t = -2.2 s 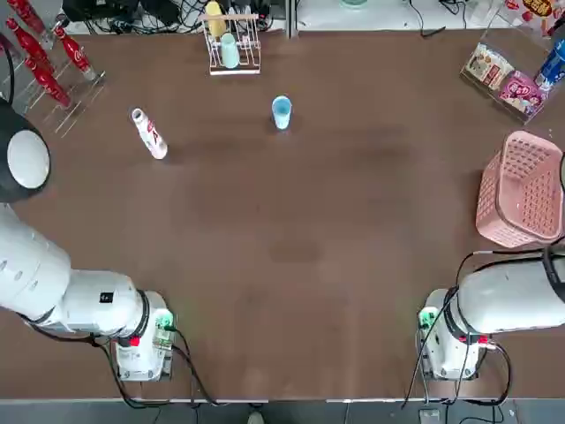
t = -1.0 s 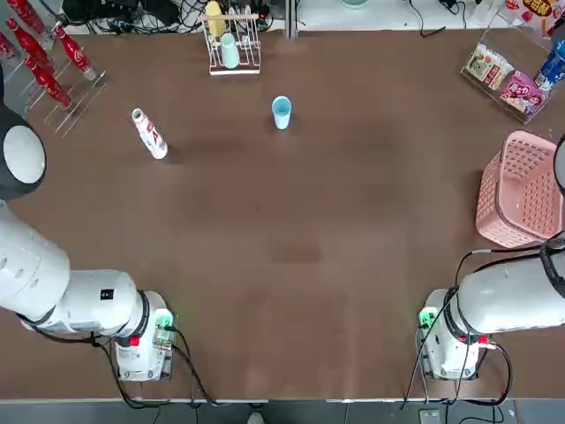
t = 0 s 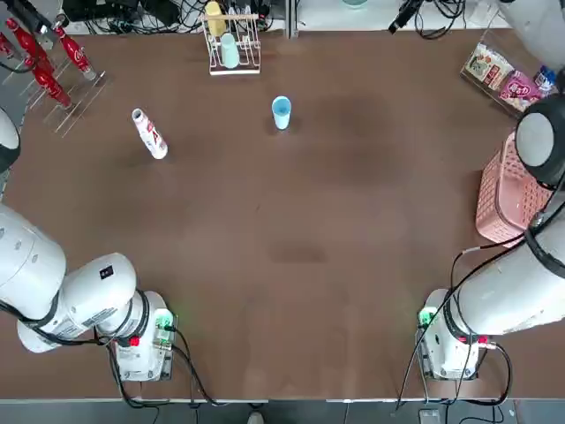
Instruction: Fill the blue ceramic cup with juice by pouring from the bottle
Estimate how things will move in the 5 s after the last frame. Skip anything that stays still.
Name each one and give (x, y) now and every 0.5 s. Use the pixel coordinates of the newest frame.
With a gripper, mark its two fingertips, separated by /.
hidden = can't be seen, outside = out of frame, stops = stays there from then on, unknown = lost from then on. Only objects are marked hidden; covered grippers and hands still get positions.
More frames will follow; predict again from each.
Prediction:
white juice bottle with pink label: (150, 134) (150, 134) (150, 134) (150, 134) (150, 134) (150, 134) (151, 134) (153, 131) (155, 120) (166, 97) (188, 79)
left gripper: (53, 26)/(45, 37) (75, 64)/(67, 81) (102, 100)/(96, 119) (126, 115)/(120, 137) (139, 119)/(134, 142) (149, 123)/(144, 146) (158, 122)/(152, 145) (163, 123)/(158, 142) (165, 114)/(161, 131) (174, 92)/(173, 107) (195, 76)/(196, 89)
right gripper: (399, 11)/(390, 31) (362, 30)/(358, 54) (341, 59)/(337, 82) (326, 85)/(322, 106) (313, 97)/(309, 120) (302, 102)/(298, 125) (297, 100)/(294, 125) (296, 102)/(292, 126) (293, 105)/(289, 127) (291, 107)/(287, 129) (289, 108)/(285, 128)

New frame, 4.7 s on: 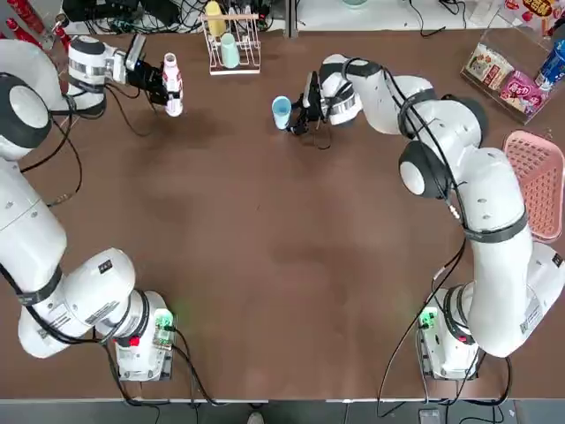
white juice bottle with pink label: (173, 86) (199, 74) (227, 73) (239, 86) (243, 92) (246, 94) (248, 96) (249, 97) (249, 97) (247, 95) (246, 92)
left gripper: (180, 82)/(179, 95) (206, 72)/(207, 85) (235, 71)/(234, 84) (245, 84)/(245, 96) (250, 91)/(251, 102) (253, 93)/(253, 105) (254, 95)/(254, 107) (254, 97)/(254, 109) (254, 98)/(253, 110) (252, 96)/(251, 109) (251, 94)/(250, 107)

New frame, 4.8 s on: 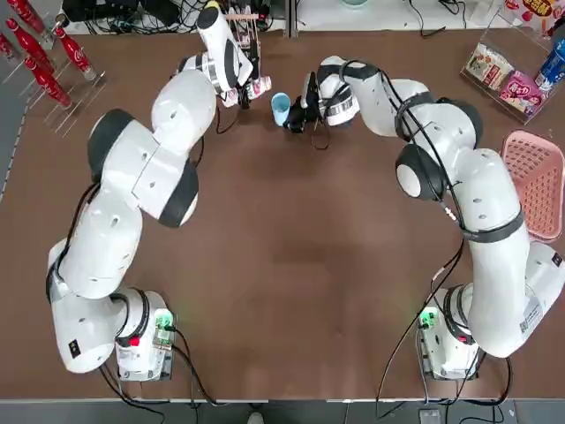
white juice bottle with pink label: (245, 92) (247, 93) (250, 95) (251, 95) (251, 93) (251, 90) (252, 89) (253, 89) (254, 88) (248, 82) (232, 69)
left gripper: (250, 94)/(249, 106) (252, 95)/(251, 107) (254, 97)/(253, 109) (256, 97)/(254, 110) (256, 96)/(254, 109) (254, 94)/(253, 107) (256, 94)/(254, 107) (257, 92)/(256, 105) (259, 90)/(258, 103) (254, 83)/(253, 96) (238, 69)/(237, 83)

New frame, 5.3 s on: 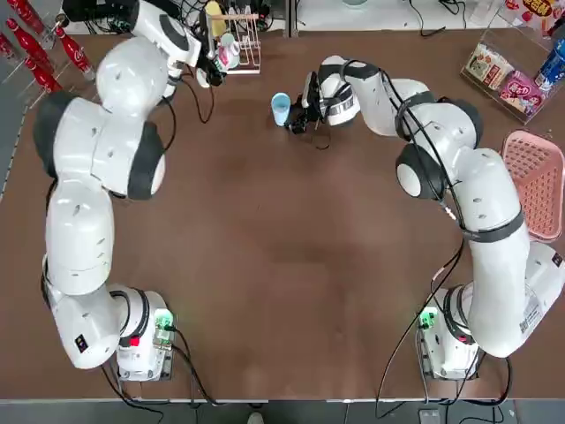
white juice bottle with pink label: (218, 64) (196, 71) (178, 79) (158, 86) (149, 97) (156, 110) (159, 117) stops
left gripper: (225, 64)/(224, 79) (204, 70)/(203, 83) (188, 75)/(188, 89) (166, 80)/(167, 96) (158, 90)/(158, 106) (164, 102)/(164, 118) (167, 109)/(167, 125) (168, 108)/(168, 127) (167, 103)/(164, 129) (159, 99)/(160, 131) (147, 95)/(153, 130)
right gripper: (288, 107)/(284, 125) (290, 104)/(287, 125) (297, 95)/(292, 117) (314, 80)/(309, 103) (332, 66)/(325, 90) (347, 46)/(341, 67) (357, 16)/(358, 36) (367, 11)/(369, 30) (373, 1)/(375, 19) outside outside

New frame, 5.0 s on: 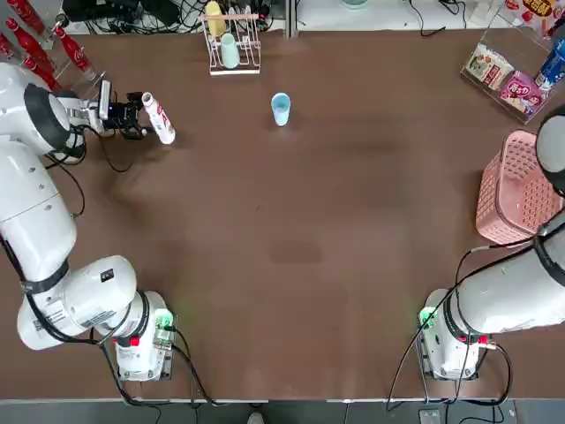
left gripper: (147, 95)/(153, 130) (135, 85)/(135, 115) (123, 64)/(120, 87) (115, 46)/(111, 66) outside outside outside outside outside outside outside

